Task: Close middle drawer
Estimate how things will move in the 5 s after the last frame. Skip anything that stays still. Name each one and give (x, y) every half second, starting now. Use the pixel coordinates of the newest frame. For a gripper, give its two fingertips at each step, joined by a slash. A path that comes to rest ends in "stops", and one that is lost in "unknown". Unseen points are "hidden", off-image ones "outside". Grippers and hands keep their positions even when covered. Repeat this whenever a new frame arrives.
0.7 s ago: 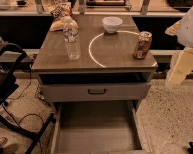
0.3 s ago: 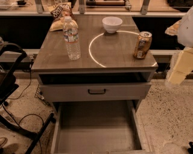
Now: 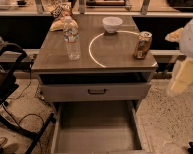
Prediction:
robot gripper with yellow fingers: (166, 38)/(171, 93) (171, 62)/(177, 126) (168, 87)/(177, 143) (164, 105)/(173, 150) (163, 110)/(169, 153) (165, 135)/(170, 153) outside outside outside outside outside

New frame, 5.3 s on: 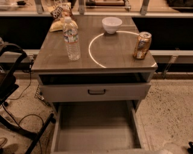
gray drawer with black handle: (97, 128) (97, 124) (96, 120) (96, 116) (96, 112) (96, 110) (96, 110) (96, 104) (96, 104) (96, 99) (96, 99)
robot gripper with yellow fingers: outside outside (128, 152)/(129, 153) (123, 145)/(124, 147) (118, 137)/(119, 140) (114, 132)/(115, 135) (113, 130)/(115, 134) (114, 125)/(115, 128) (114, 121)/(115, 125) (118, 114)/(119, 117) (129, 114)/(130, 117)

